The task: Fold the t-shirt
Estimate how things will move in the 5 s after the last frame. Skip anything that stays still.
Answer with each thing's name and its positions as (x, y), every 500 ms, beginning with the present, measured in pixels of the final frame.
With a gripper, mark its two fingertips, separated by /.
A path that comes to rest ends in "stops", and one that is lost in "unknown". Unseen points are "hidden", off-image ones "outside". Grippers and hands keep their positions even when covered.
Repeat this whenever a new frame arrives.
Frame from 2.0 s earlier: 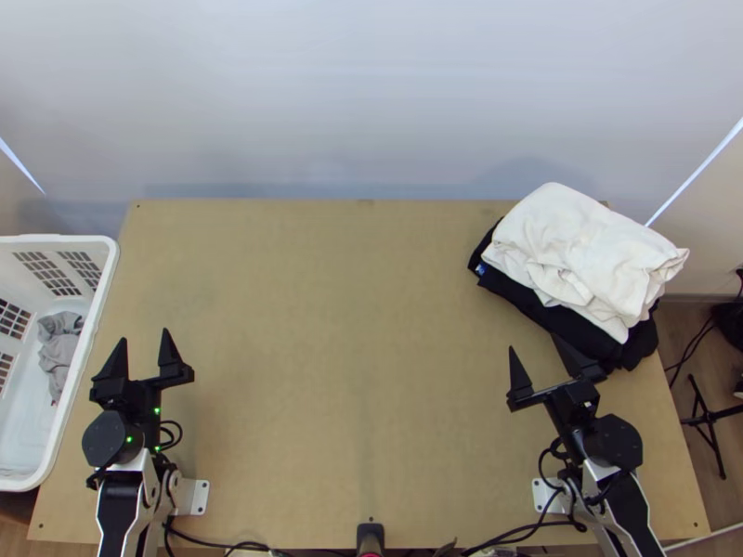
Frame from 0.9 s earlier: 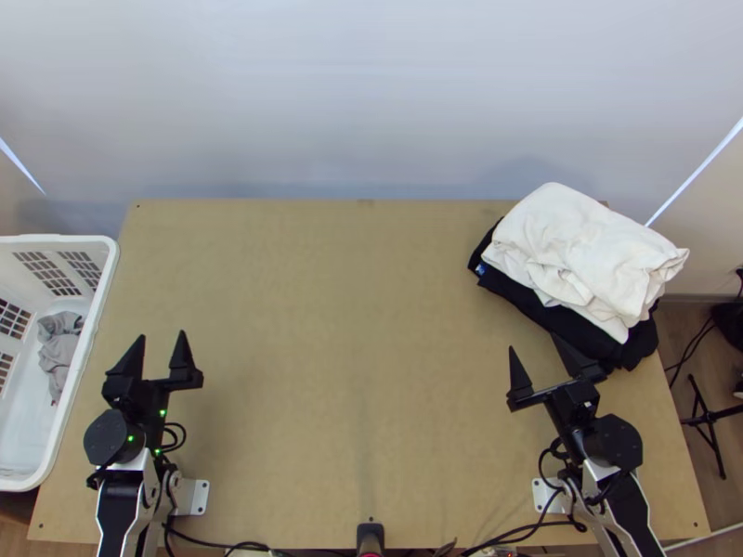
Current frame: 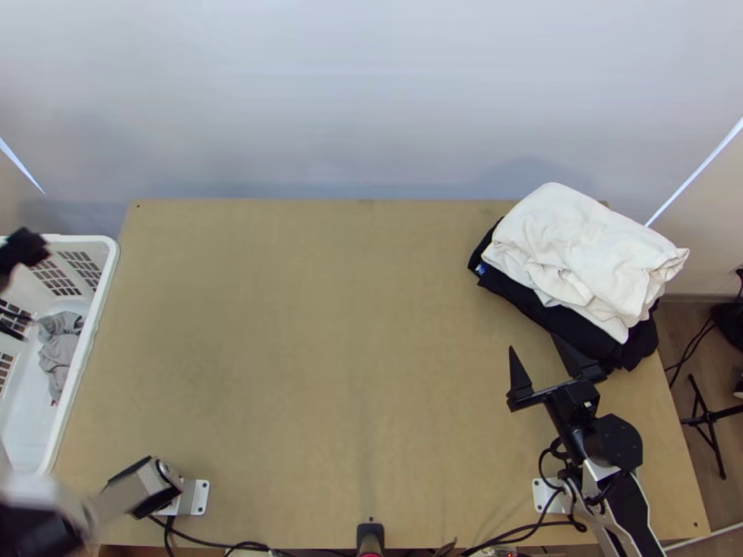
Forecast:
gray t-shirt: (60, 352) (60, 352) (60, 352) (60, 352) (33, 324) (70, 305) (204, 324) (279, 342) (342, 360) stops
robot's left gripper: outside/(34, 245) outside/(24, 312) (31, 358)/(57, 334) (66, 352)/(70, 348) outside outside (257, 298)/(257, 298) (384, 360)/(384, 360) (422, 299)/(461, 327) (235, 208)/(280, 214) (99, 275)/(149, 266)

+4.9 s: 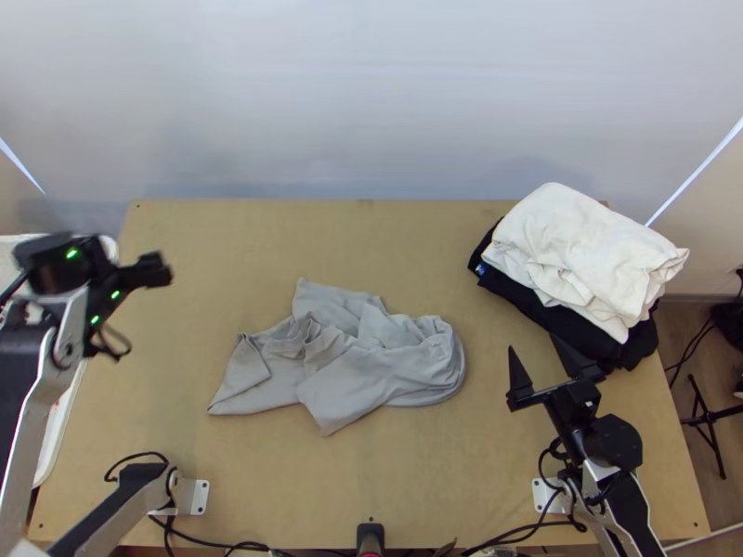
robot's left gripper: (114, 260)/(164, 253) (77, 319)/(127, 303) (99, 326)/(146, 313) (120, 327)/(165, 316) (127, 326)/(171, 315) (127, 323)/(171, 313) (127, 321)/(170, 311) (125, 322)/(169, 311) (125, 318)/(169, 308) stops
robot's right gripper: (505, 348)/(549, 334) (486, 361)/(526, 340) (483, 346)/(526, 322) (405, 345)/(443, 317) (351, 349)/(379, 336) (330, 334)/(352, 326) (309, 348)/(343, 336) (311, 331)/(312, 330) (326, 314)/(359, 304) (349, 367)/(379, 355) (360, 372)/(377, 363)

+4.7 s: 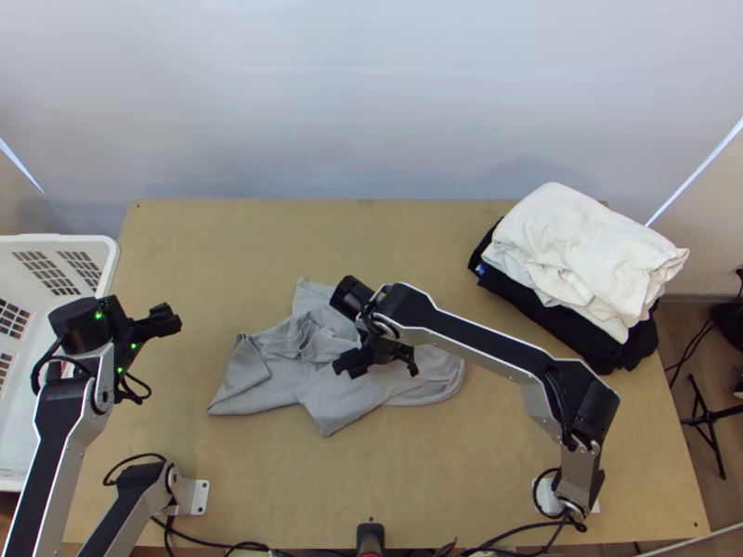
gray t-shirt: (342, 359) (342, 359) (342, 359) (347, 357) (363, 345) (383, 338) stops
robot's left gripper: (125, 315)/(169, 305) (124, 315)/(168, 304) (125, 314)/(168, 303) (126, 312)/(169, 301) (128, 311)/(171, 300) (127, 312)/(170, 301) (126, 310)/(169, 300) (121, 304)/(165, 294) stops
robot's right gripper: (356, 374)/(382, 362) (349, 373)/(384, 356) (351, 362)/(381, 343) (379, 354)/(381, 352) (416, 326)/(417, 326) (417, 298)/(438, 287) (361, 369)/(385, 343) (355, 396)/(379, 373) (353, 380)/(375, 358) (360, 364)/(381, 343) (365, 351)/(386, 330)

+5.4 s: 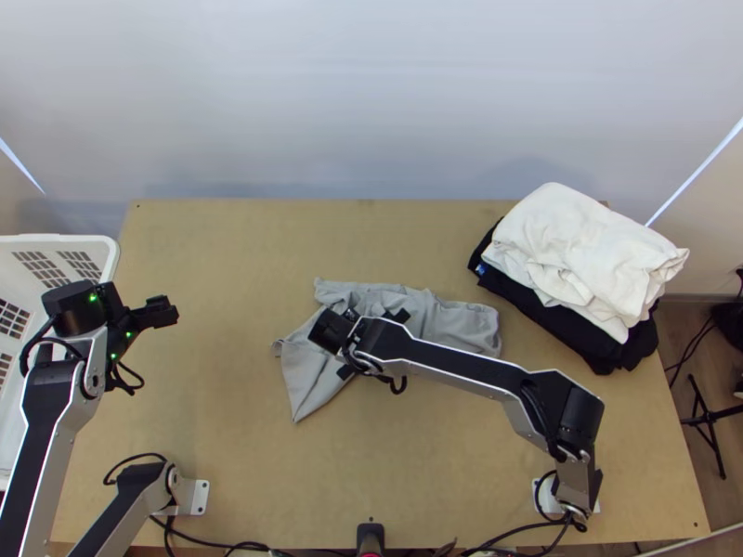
gray t-shirt: (383, 338) (382, 336) (378, 332) (358, 305) (351, 245) (391, 196) (394, 220) (357, 331) (352, 356) (356, 357) (361, 357)
robot's left gripper: (120, 307)/(166, 298) (123, 307)/(168, 298) (123, 306)/(168, 296) (125, 307)/(170, 297) (128, 307)/(173, 297) (131, 309)/(176, 300) (135, 311)/(179, 302) (140, 308)/(184, 298) (144, 302)/(187, 293) (205, 307)/(246, 313) (288, 331)/(322, 356)
robot's right gripper: (366, 344)/(385, 325) (374, 329)/(378, 325) (356, 280)/(357, 280) (334, 195)/(335, 195) (366, 84)/(367, 84) outside outside (335, 130)/(336, 130) (350, 154)/(350, 154) (403, 150)/(404, 150) (417, 164)/(418, 163)

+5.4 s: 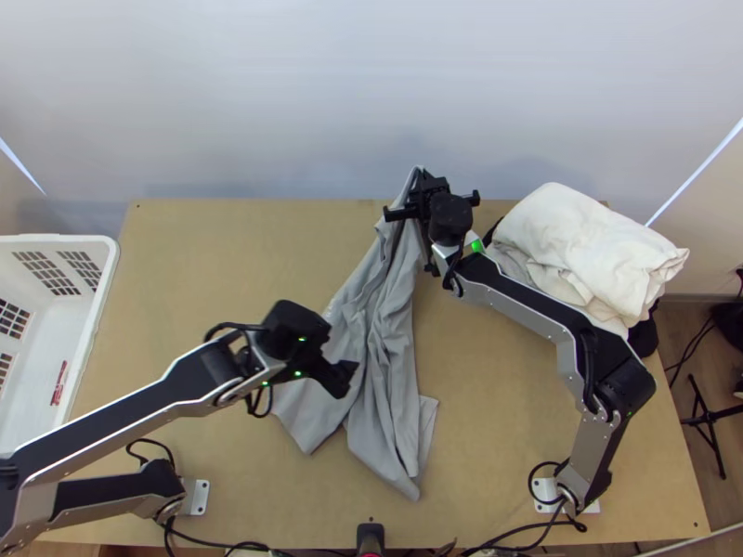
gray t-shirt: (366, 357) (367, 357) (367, 357) (367, 357) (368, 356) (368, 354) (364, 345) (360, 335) stops
robot's left gripper: (328, 340)/(360, 369) (357, 378)/(389, 400) (379, 400)/(415, 409) (384, 416)/(422, 421) (385, 410)/(422, 417) (396, 410)/(404, 412) (376, 359)/(376, 359) (315, 312)/(315, 312) (284, 292)/(313, 288) (275, 296)/(304, 326) (284, 341)/(302, 376)

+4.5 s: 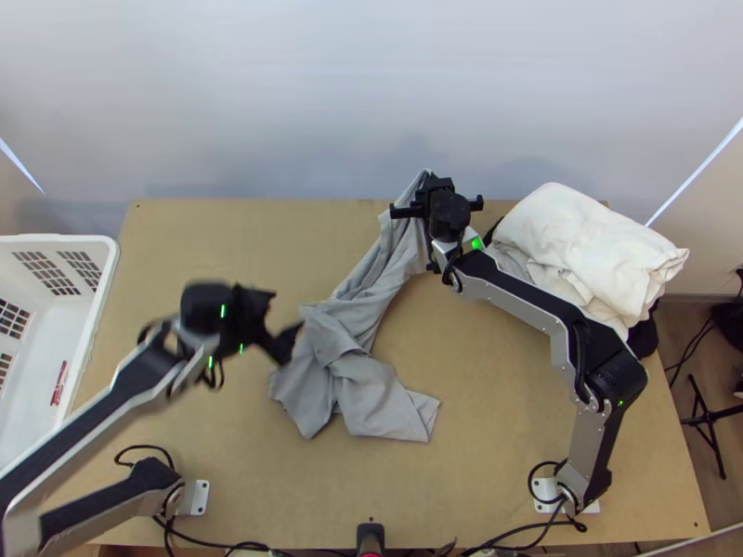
gray t-shirt: (358, 334) (358, 334) (358, 334) (358, 334) (358, 334) (358, 334) (360, 333) (352, 288) (337, 214) (322, 140) (346, 103)
robot's left gripper: (275, 296)/(304, 326) (284, 341)/(302, 376) (305, 359)/(316, 384) (320, 358)/(329, 382) (317, 347)/(325, 366) (319, 344)/(325, 356) (323, 349)/(323, 349) (243, 263)/(243, 263) (165, 193)/(165, 193) (89, 98)/(89, 98) outside
robot's right gripper: (428, 172)/(429, 172) (428, 173)/(429, 173) (429, 172)/(429, 172) (431, 171)/(431, 171) (432, 171)/(433, 171) (431, 172)/(431, 172) (432, 172)/(433, 172) (471, 176)/(471, 176) (528, 151)/(529, 151) (563, 34)/(564, 34) outside

